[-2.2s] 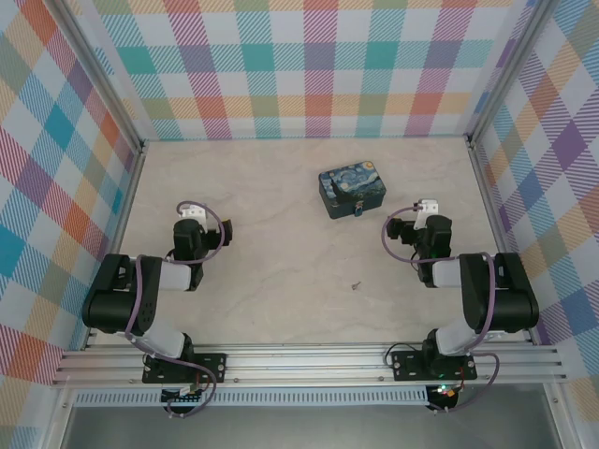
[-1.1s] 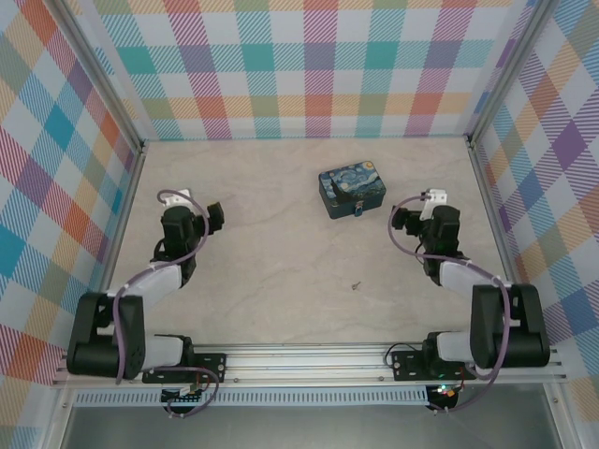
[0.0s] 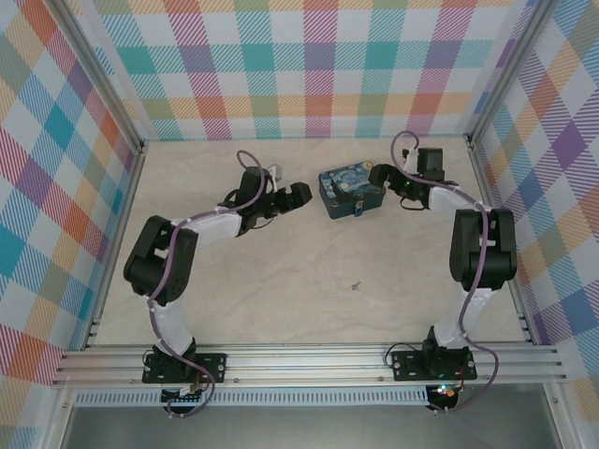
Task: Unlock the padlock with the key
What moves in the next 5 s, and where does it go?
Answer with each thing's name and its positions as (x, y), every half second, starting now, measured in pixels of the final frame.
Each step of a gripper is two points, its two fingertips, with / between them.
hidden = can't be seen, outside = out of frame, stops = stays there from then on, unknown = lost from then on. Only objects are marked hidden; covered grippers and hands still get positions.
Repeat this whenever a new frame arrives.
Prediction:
blue Starry Night box: (352, 190) (350, 190) (347, 192) (330, 210) (314, 228) stops
small blue padlock: (358, 211) (357, 212) (352, 213) (330, 233) (310, 252) stops
robot's left gripper: (290, 202)/(310, 194) (316, 198)/(336, 189) (318, 197)/(337, 189) (299, 215)/(321, 207) (283, 227)/(307, 219) (251, 208)/(275, 199) (234, 225)/(259, 217) (231, 229)/(256, 220) (229, 230)/(255, 221) (238, 234)/(259, 222) (259, 227)/(268, 218)
robot's right gripper: (372, 175)/(395, 184) (363, 174)/(382, 183) (355, 181)/(373, 190) (336, 212)/(355, 218) (321, 237)/(342, 241) (345, 248)/(368, 255) (349, 286)/(365, 288) (351, 286)/(357, 286) (353, 285)/(354, 285) (339, 260)/(339, 260) (305, 243)/(306, 243)

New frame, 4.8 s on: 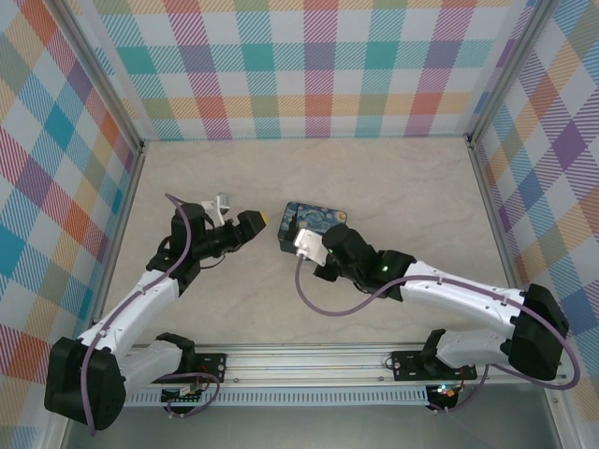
small metal key: hidden hidden hidden hidden hidden (299, 210) (304, 210) (309, 210) (309, 211) (309, 219) (320, 230)
robot's left gripper: (254, 229)/(266, 219) (270, 229)/(277, 224) (280, 231)/(285, 229) (282, 231)/(285, 230) (282, 224)/(282, 224) (298, 204)/(298, 204) (309, 207)/(310, 207) (310, 208)/(310, 208) (310, 208)/(310, 208) (301, 200)/(309, 207) (277, 242)/(297, 250)
robot's right gripper: (312, 248)/(313, 247) (296, 243)/(296, 243) (288, 241)/(288, 241) (284, 242)/(285, 241) (287, 250)/(291, 236) (313, 239)/(325, 222) (302, 233)/(308, 221) (307, 220)/(311, 213) (306, 219)/(307, 217) (308, 221)/(308, 221) (324, 230)/(324, 230)

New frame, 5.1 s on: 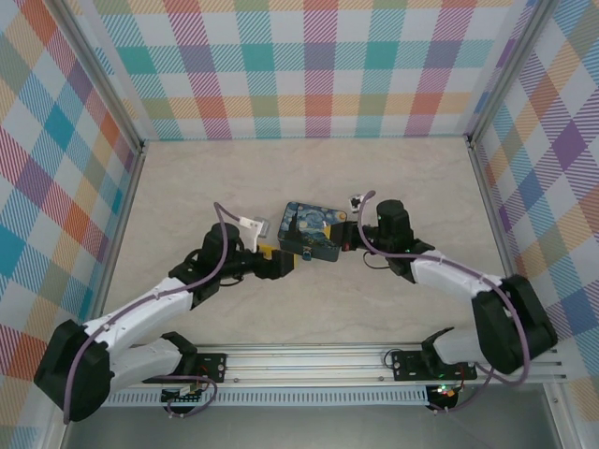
blue Starry Night box: (312, 231) (312, 231) (318, 225) (320, 224) (323, 222) (327, 221) (332, 221) (335, 222) (338, 227) stops
small blue padlock: (307, 255) (308, 255) (310, 249) (311, 247) (312, 243) (314, 240) (318, 240) (323, 242) (328, 248) stops
small metal key: (322, 231) (316, 217) (321, 222) (322, 221) (323, 220) (325, 221) (329, 223) (338, 224) hidden hidden hidden
robot's left gripper: (276, 250)/(296, 257) (287, 253)/(308, 260) (295, 238)/(316, 245) (304, 243)/(320, 249) (308, 241)/(319, 245) (315, 239)/(323, 241) (320, 239)/(324, 241) (326, 242)/(330, 241) (328, 246)/(331, 245) stops
robot's right gripper: (326, 230)/(326, 230) (321, 218)/(321, 218) (324, 222)/(324, 223) (325, 222)/(325, 222) (326, 222)/(326, 222) (328, 222)/(328, 222) (330, 224)/(330, 224) (345, 238)/(345, 238) (343, 272)/(343, 272) (342, 269)/(342, 268) (340, 261)/(340, 261)

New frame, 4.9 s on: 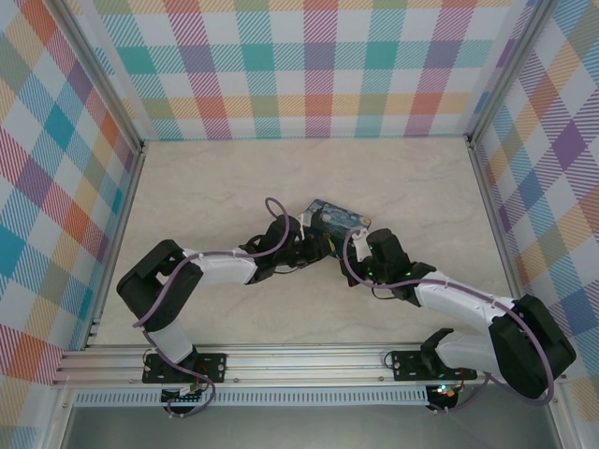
blue Starry Night box: (337, 230) (336, 230) (335, 229) (332, 229) (330, 228) stops
robot's right gripper: (340, 263)/(341, 262) (339, 262)/(340, 261) (338, 261)/(338, 261) (337, 257)/(337, 257) (337, 254)/(337, 254) (339, 254)/(339, 254) (340, 253)/(340, 253) (336, 250)/(336, 249) (335, 246)/(339, 245) (341, 251)/(351, 246) (335, 252)/(341, 250)

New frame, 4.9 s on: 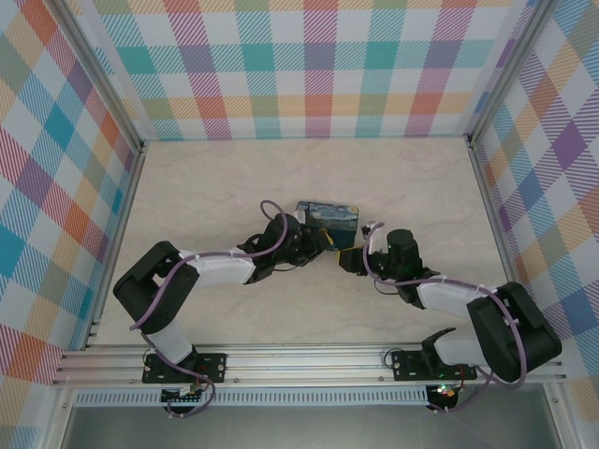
blue Starry Night box: (326, 225) (326, 225) (326, 225) (324, 225) (322, 221) (320, 219) (318, 218) (317, 217) (314, 221) (309, 217) (309, 217)
small blue padlock: (331, 246) (331, 246) (331, 246) (330, 246) (328, 243) (326, 241) (325, 239) (326, 239) (320, 240) (313, 235) (313, 235)
small metal key: (336, 253) (335, 249) (335, 249) (335, 248) (332, 246) (331, 244) (331, 241) (330, 241) (326, 246) (319, 238) (319, 237)
robot's left gripper: (327, 245)/(330, 242) (327, 245)/(330, 242) (327, 245)/(330, 242) (327, 244)/(330, 241) (325, 241)/(327, 239) (322, 240)/(325, 237) (322, 236)/(324, 233) (322, 237)/(325, 234) (316, 238)/(318, 235) (309, 232)/(312, 229) (310, 232)/(312, 229)
robot's right gripper: (336, 254)/(343, 252) (336, 248)/(339, 248) (336, 248)/(339, 248) (337, 247)/(337, 247) (334, 244)/(335, 244) (332, 242)/(332, 242) (332, 237)/(332, 238) (333, 236)/(334, 239) (344, 238)/(355, 237) (325, 253)/(335, 237) (323, 246)/(328, 233)

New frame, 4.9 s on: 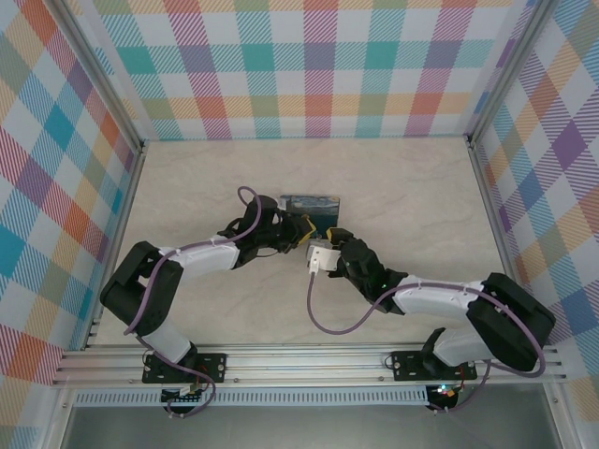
robot's right gripper: (324, 247)/(329, 232) (326, 246)/(335, 231) (323, 248)/(333, 241) (320, 239)/(327, 237) (319, 236)/(325, 235) (319, 230)/(324, 230) (318, 229)/(319, 229) (316, 227)/(316, 227) (314, 224)/(314, 224) (315, 226)/(315, 226) (318, 233)/(318, 233)

